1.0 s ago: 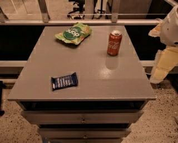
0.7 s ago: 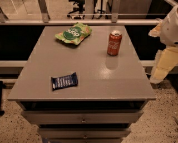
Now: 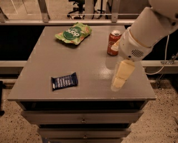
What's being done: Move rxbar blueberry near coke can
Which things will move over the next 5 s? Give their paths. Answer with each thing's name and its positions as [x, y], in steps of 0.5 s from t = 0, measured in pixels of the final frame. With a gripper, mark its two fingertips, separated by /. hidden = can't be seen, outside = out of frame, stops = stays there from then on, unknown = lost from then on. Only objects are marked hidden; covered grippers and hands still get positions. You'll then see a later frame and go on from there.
dark blue rxbar: [65, 82] [65, 82] [65, 82] [65, 82] [65, 82] [64, 83] [66, 83] [73, 78] [90, 66] [101, 64] [118, 60]
robot gripper: [114, 89]/[112, 48] [91, 94]/[90, 54] [76, 95]/[77, 56] [67, 94]/[69, 59] [65, 93]/[66, 67] [63, 89]/[64, 76] [65, 88]/[65, 77] [72, 84]/[73, 73] [88, 72]/[90, 61] [100, 69]/[101, 58] [117, 65]/[119, 55]

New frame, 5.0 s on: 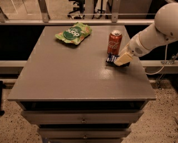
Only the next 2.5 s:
dark blue rxbar: [118, 60] [124, 59] [128, 56] [127, 54] stops
robot gripper: [117, 65]/[119, 55] [123, 63]/[125, 53] [126, 60]/[128, 51] [125, 56]/[128, 48] [126, 57]/[132, 44] [127, 60]/[139, 39]

